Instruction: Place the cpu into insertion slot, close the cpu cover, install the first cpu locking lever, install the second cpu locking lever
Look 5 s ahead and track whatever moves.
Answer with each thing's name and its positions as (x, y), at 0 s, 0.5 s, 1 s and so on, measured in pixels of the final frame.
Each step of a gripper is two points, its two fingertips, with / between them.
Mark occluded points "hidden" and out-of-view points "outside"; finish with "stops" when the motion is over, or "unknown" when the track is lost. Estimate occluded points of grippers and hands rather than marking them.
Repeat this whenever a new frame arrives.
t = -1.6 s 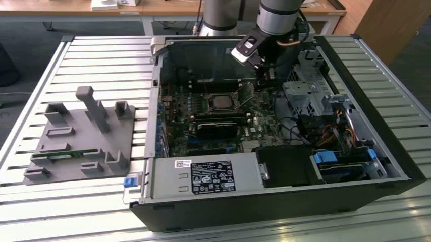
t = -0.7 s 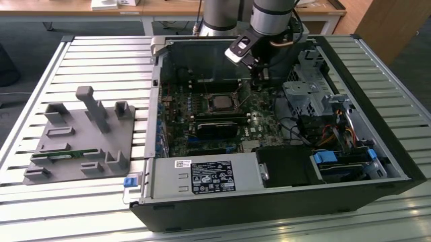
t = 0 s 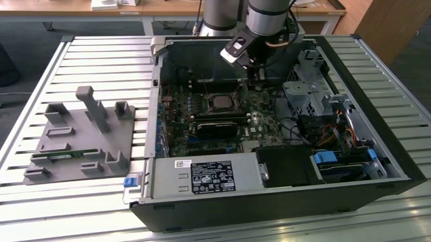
metal cpu socket cover: (242, 92) (240, 92) (238, 91) (237, 91) (235, 91) (234, 91) (233, 91) (231, 92) (228, 93) (226, 94) (225, 95)
gripper: (249, 93)/(249, 93) (247, 93)/(246, 93) (244, 94)/(244, 93) (242, 94)/(242, 94) (241, 94)/(241, 94) (239, 95)/(239, 94) (238, 95)/(238, 95) (234, 96)/(234, 96) (229, 97)/(229, 96) (226, 98)/(226, 98) (223, 100)/(223, 99)

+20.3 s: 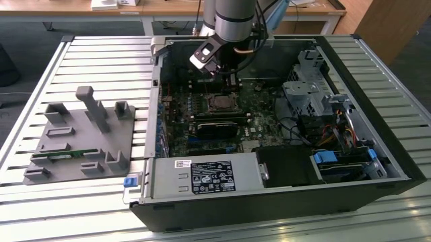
gripper: (226, 98)/(226, 97) (226, 97)/(226, 97) (226, 97)/(226, 97) (226, 97)/(226, 97) (226, 96)/(226, 96) (226, 96)/(226, 96) (226, 96)/(226, 96) (226, 95)/(226, 94) (226, 92)/(226, 92) (227, 89)/(227, 89) (227, 88)/(227, 88)

